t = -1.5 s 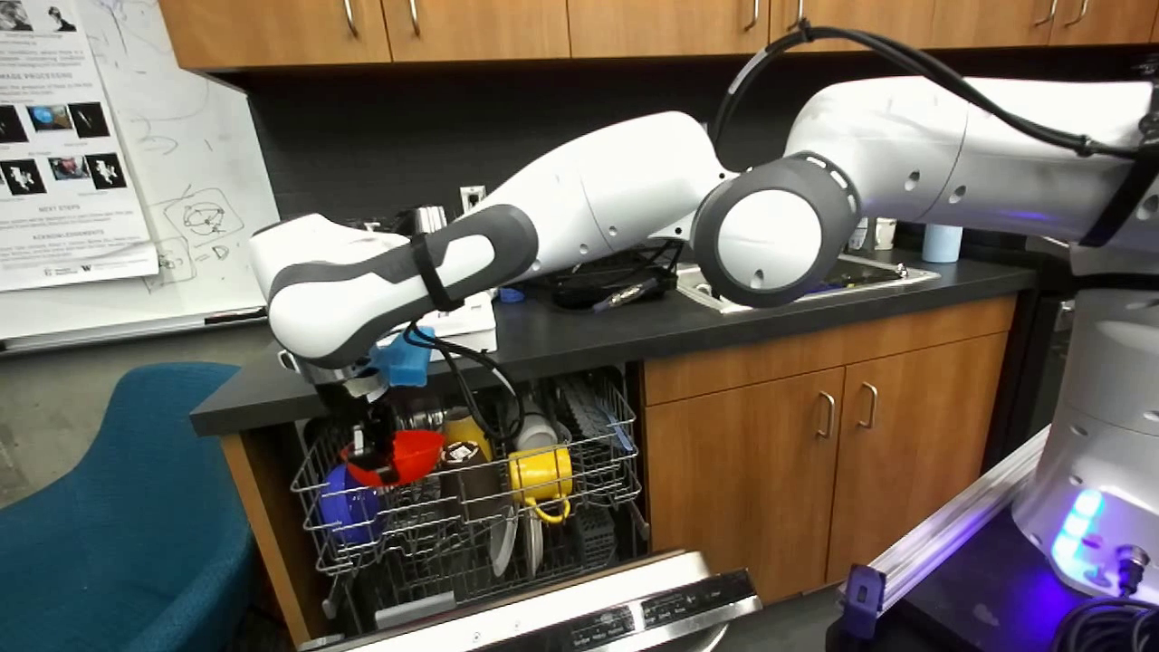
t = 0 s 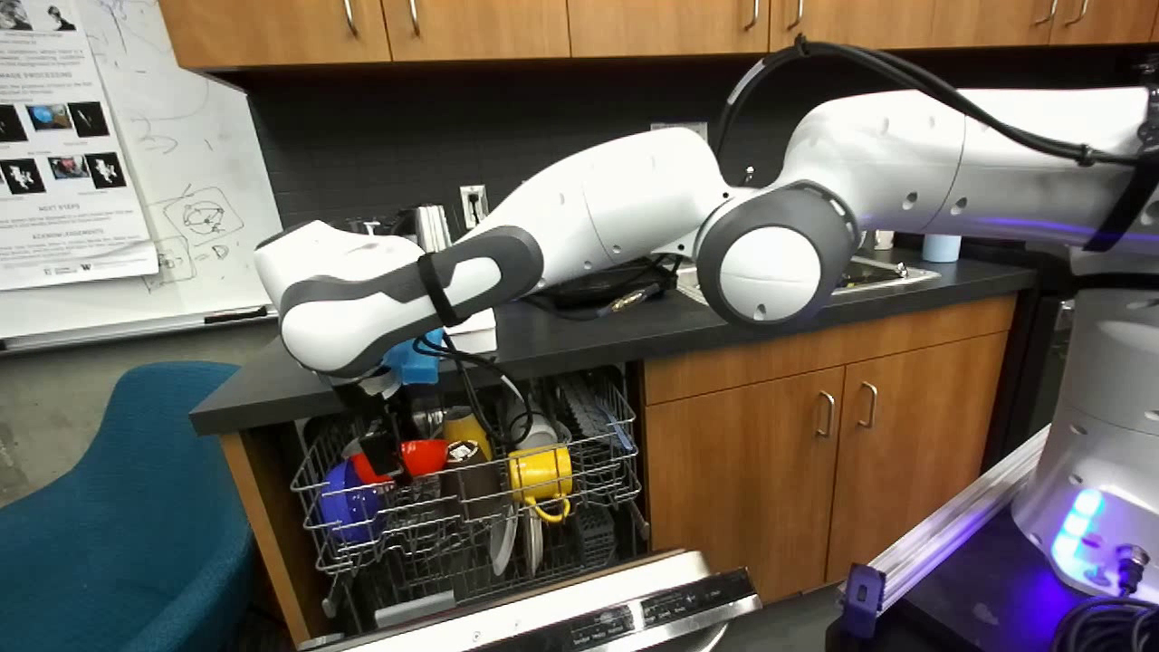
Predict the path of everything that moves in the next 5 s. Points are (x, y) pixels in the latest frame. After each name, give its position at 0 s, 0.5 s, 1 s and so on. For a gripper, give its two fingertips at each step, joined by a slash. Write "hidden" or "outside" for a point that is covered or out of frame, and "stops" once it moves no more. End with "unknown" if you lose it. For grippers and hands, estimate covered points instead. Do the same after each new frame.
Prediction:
gripper: (414, 441)/(407, 481) (404, 418)/(395, 458) (405, 409)/(396, 449) (410, 415)/(391, 453) (398, 389)/(369, 420) (369, 322)/(316, 338) (343, 306)/(276, 310) (342, 315)/(274, 321) (341, 312)/(273, 318) (336, 310)/(267, 316) (346, 326)/(286, 334)

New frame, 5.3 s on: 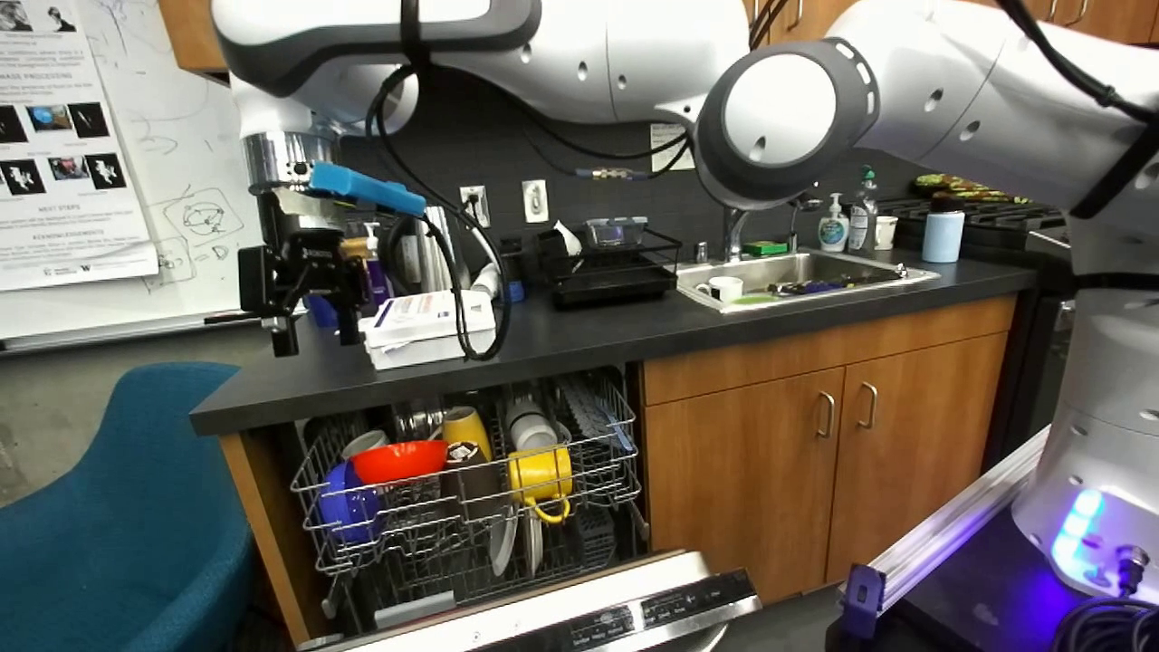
gripper: (350, 346)/(292, 355) (360, 400)/(311, 417) (366, 433)/(325, 454) (372, 440)/(333, 462) (385, 455)/(349, 480) (384, 459)/(354, 490) (369, 460)/(342, 497) (379, 457)/(354, 495) (385, 454)/(361, 491) (386, 456)/(362, 493) (395, 466)/(373, 504)

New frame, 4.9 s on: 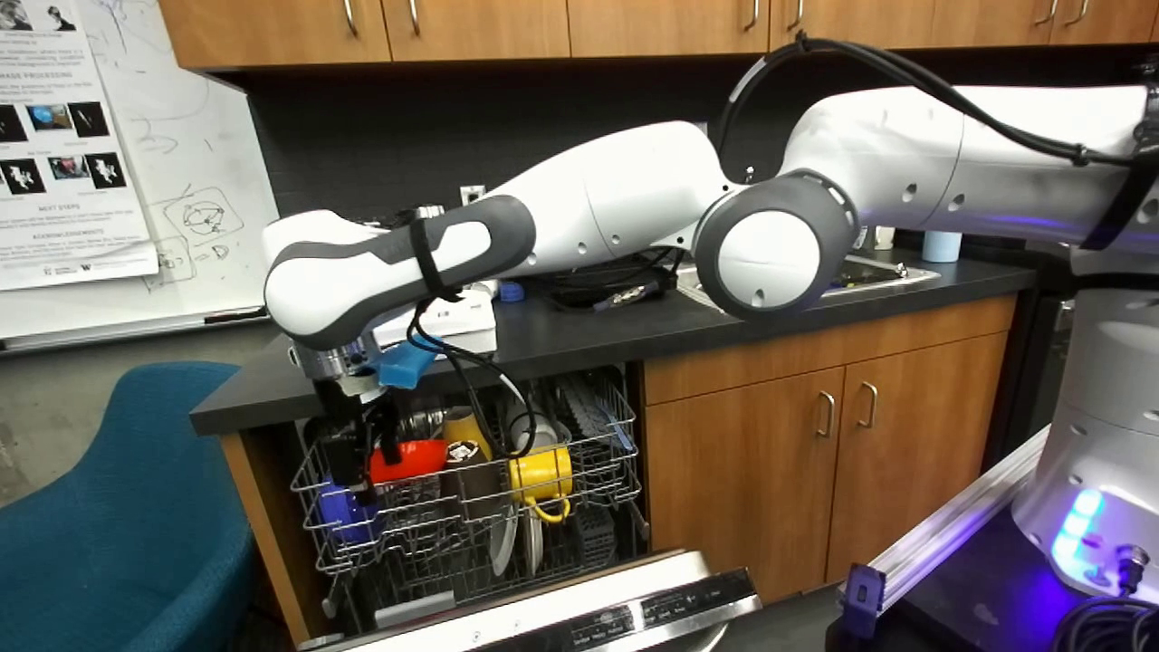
red bowl: (400, 460) (400, 457) (400, 455) (406, 444) (415, 440) (418, 441) stops
gripper: (394, 466)/(371, 503) (389, 457)/(369, 497) (384, 452)/(364, 492) (390, 429)/(367, 467) (400, 415)/(372, 450) (399, 415)/(370, 450) (393, 422)/(362, 457) (406, 431)/(389, 471) (403, 417)/(398, 457) (400, 423)/(396, 464) (408, 421)/(411, 460)

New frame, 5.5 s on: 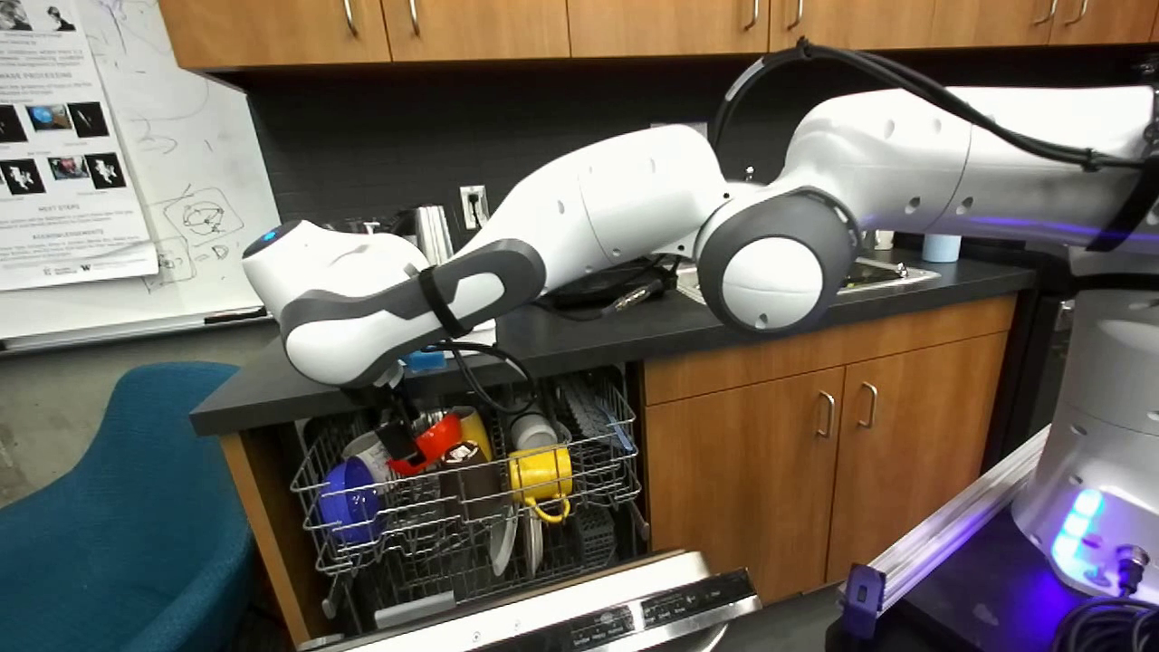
gripper: (414, 421)/(420, 461) (410, 430)/(424, 470) (414, 421)/(433, 459) (417, 426)/(437, 464) (411, 432)/(433, 469) (410, 433)/(432, 471) (407, 428)/(431, 466) (415, 428)/(439, 465) (423, 437)/(451, 471) stops

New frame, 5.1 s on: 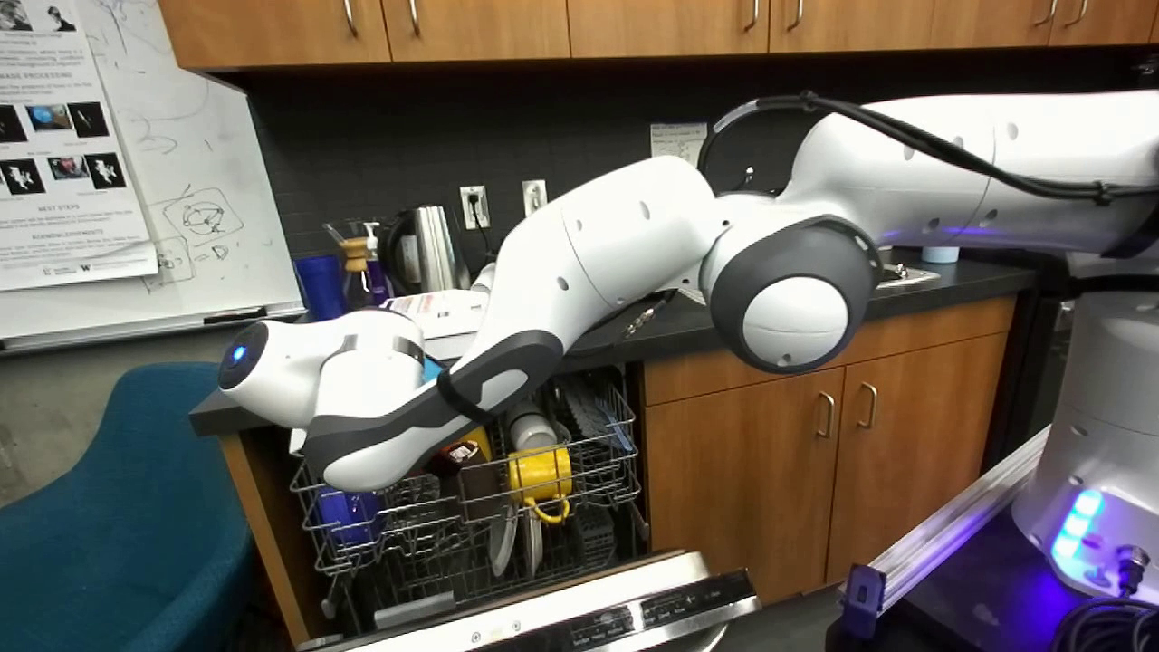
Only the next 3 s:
gripper: (421, 439)/(455, 468) (410, 448)/(455, 468) (394, 428)/(440, 449) (392, 396)/(429, 424) (388, 367)/(409, 394) (372, 289)/(370, 296) (344, 198)/(317, 162)

